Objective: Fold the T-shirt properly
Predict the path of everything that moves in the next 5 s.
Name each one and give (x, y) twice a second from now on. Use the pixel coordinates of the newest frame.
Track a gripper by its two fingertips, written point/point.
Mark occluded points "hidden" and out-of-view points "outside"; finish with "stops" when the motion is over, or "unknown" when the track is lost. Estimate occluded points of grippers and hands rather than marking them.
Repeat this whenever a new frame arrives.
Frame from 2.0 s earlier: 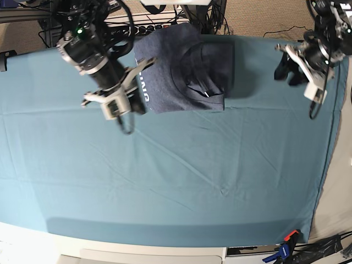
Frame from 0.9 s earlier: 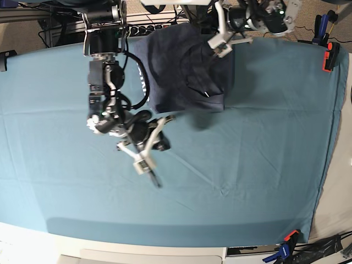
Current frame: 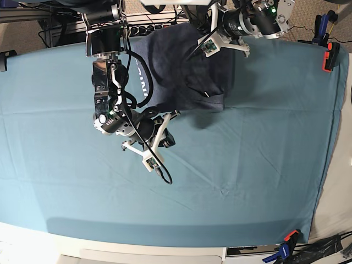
robot's left gripper: (202, 33)/(201, 33) (196, 39)/(195, 39) (206, 42)/(206, 42) (247, 84)/(247, 84) (241, 64)/(241, 64) (231, 48)/(231, 48) (220, 43)/(220, 43) (224, 47)/(223, 47) (221, 42)/(220, 42) (222, 66)/(222, 65) (224, 83)/(224, 83)
robot's right gripper: (170, 137)/(170, 137) (170, 137)/(170, 137) (170, 137)/(170, 137) (172, 136)/(172, 136) (170, 135)/(170, 135) (170, 134)/(170, 135) (170, 134)/(170, 135) (170, 134)/(170, 135) (170, 134)/(170, 135) (168, 133)/(167, 133) (147, 135)/(147, 135)

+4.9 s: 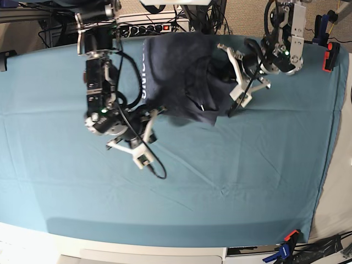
dark blue T-shirt with white lettering: (186, 76) (186, 83) (187, 83) (187, 83) (187, 83) (187, 83) (187, 83) (184, 86) (194, 82) (205, 79) (210, 79)
robot's left gripper: (223, 77)/(222, 77) (225, 104)/(224, 103) (210, 109)/(209, 108) (241, 131)/(240, 130) (272, 124)/(271, 123) (252, 83)/(252, 83) (226, 83)/(226, 82) (203, 102)/(202, 101) (199, 125)/(198, 124) (201, 137)/(201, 137) (251, 149)/(250, 148)
robot's right gripper: (155, 131)/(155, 131) (138, 123)/(137, 123) (144, 109)/(143, 110) (143, 109)/(143, 109) (143, 109)/(143, 109) (143, 109)/(143, 109) (143, 108)/(143, 108) (145, 97)/(145, 97) (162, 79)/(161, 79) (180, 72)/(180, 72) (175, 91)/(169, 96)

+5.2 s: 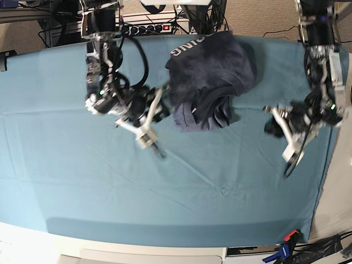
dark blue T-shirt with white lettering: (210, 79) (210, 79) (210, 79) (208, 79) (205, 80) (202, 80) (199, 84) (193, 90) (194, 92) (196, 90) (197, 90)
robot's left gripper: (272, 140)/(266, 137) (278, 87)/(268, 83) (261, 73)/(252, 70) (259, 76)/(250, 73) (252, 86)/(243, 83) (241, 79)/(232, 76) (227, 90)/(225, 89) (213, 109)/(211, 107) (220, 117)/(218, 116) (229, 121)/(217, 113) (275, 151)/(262, 145)
robot's right gripper: (168, 103)/(161, 108) (125, 134)/(117, 136) (123, 135)/(115, 136) (123, 135)/(115, 136) (123, 135)/(115, 136) (123, 135)/(115, 136) (122, 135)/(115, 136) (122, 135)/(115, 136) (123, 135)/(115, 136) (122, 135)/(115, 136) (106, 132)/(99, 133)

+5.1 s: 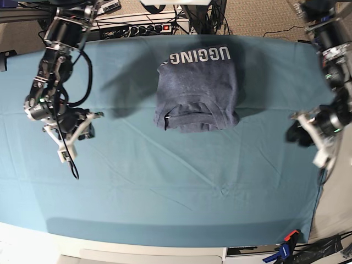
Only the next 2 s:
robot's left gripper: (293, 147)/(281, 142) (312, 68)/(302, 63) (297, 14)/(287, 9) outside outside
robot's right gripper: (96, 129)/(88, 131) (78, 81)/(70, 83) (89, 24)/(81, 28) outside (129, 9)/(124, 8)

